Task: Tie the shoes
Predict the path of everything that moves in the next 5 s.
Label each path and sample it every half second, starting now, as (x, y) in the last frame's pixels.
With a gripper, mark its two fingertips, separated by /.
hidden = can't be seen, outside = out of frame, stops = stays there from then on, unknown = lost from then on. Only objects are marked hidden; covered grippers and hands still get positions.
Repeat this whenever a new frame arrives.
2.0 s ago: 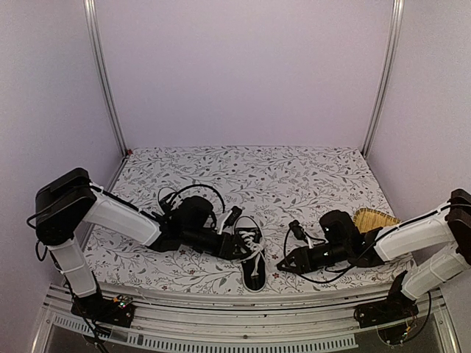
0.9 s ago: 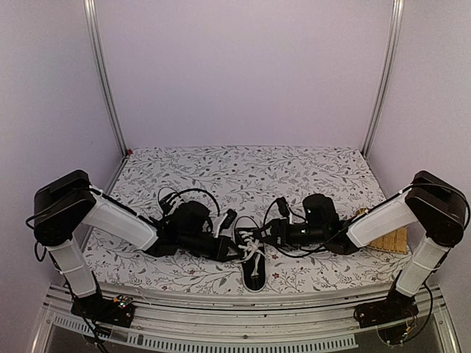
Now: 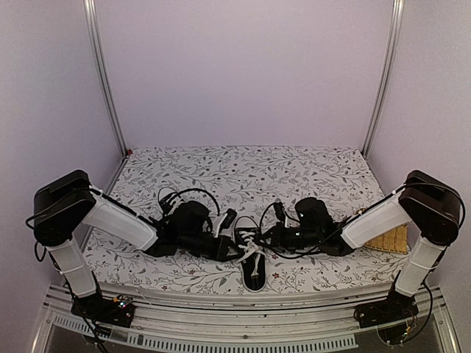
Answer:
robot's left gripper: (243, 254)/(243, 254) (235, 260)/(235, 260) (229, 260)/(235, 260) (228, 233)/(242, 239) (245, 241)/(257, 250) (246, 246)/(254, 252) (247, 247)/(252, 251) (247, 246)/(252, 251) (228, 245)/(245, 255) (223, 249)/(240, 257) (225, 246)/(243, 254)
robot's right gripper: (256, 241)/(256, 242) (261, 231)/(261, 231) (262, 231)/(265, 232) (265, 235)/(275, 235) (262, 249)/(268, 248) (260, 250)/(263, 250) (269, 251)/(270, 251) (289, 261)/(289, 261) (283, 250)/(292, 250) (262, 240)/(269, 238) (257, 253)/(260, 252)

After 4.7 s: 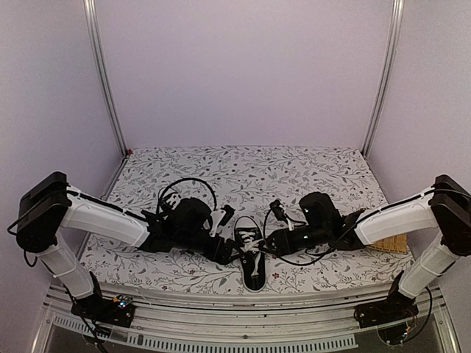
robot's left gripper: (225, 246)/(243, 255) (225, 245)/(243, 254) (214, 233)/(233, 240) (227, 245)/(237, 250) (232, 259)/(241, 262) (238, 259)/(244, 261) (242, 259)/(242, 259) (230, 269)/(230, 269) (223, 278)/(223, 278) (214, 268)/(228, 273) (228, 251)/(244, 253)
robot's right gripper: (259, 248)/(267, 246) (258, 252)/(259, 252) (278, 260)/(279, 260) (277, 258)/(287, 257) (254, 235)/(261, 233) (248, 247)/(255, 244) (248, 247)/(254, 245) (248, 235)/(259, 232) (266, 240)/(277, 240) (263, 241)/(273, 243) (261, 244)/(266, 246)

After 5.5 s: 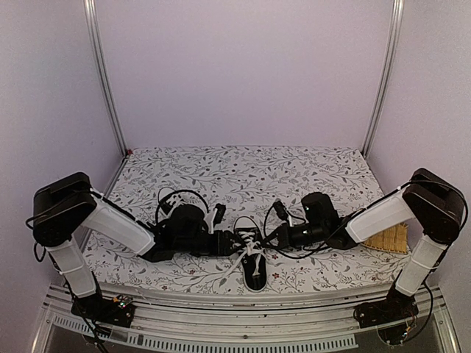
robot's left gripper: (234, 245)/(244, 244) (240, 245)/(240, 245) (234, 245)/(234, 245) (226, 244)/(226, 244) (221, 246)/(222, 246) (228, 243)/(229, 243) (230, 242)/(230, 242) (230, 242)/(230, 242) (229, 241)/(229, 241) (223, 242)/(223, 242) (219, 243)/(219, 243)
robot's right gripper: (262, 244)/(262, 244) (261, 241)/(262, 241) (267, 229)/(267, 229) (276, 227)/(277, 227) (275, 228)/(278, 228) (258, 232)/(268, 234) (259, 239)/(264, 241) (266, 239)/(266, 239) (274, 232)/(274, 232) (277, 233)/(277, 233) (278, 233)/(278, 233)

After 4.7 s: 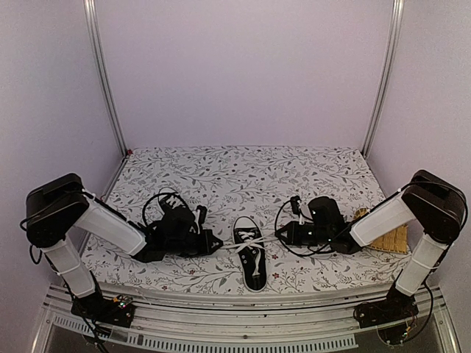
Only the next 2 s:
robot's left gripper: (221, 243)/(221, 243) (218, 242)/(218, 242) (213, 242)/(219, 240) (195, 180)/(213, 178) (97, 198)/(117, 187)
robot's right gripper: (277, 233)/(277, 233) (279, 234)/(279, 234) (276, 232)/(282, 233) (287, 193)/(304, 194) (360, 186)/(379, 193)

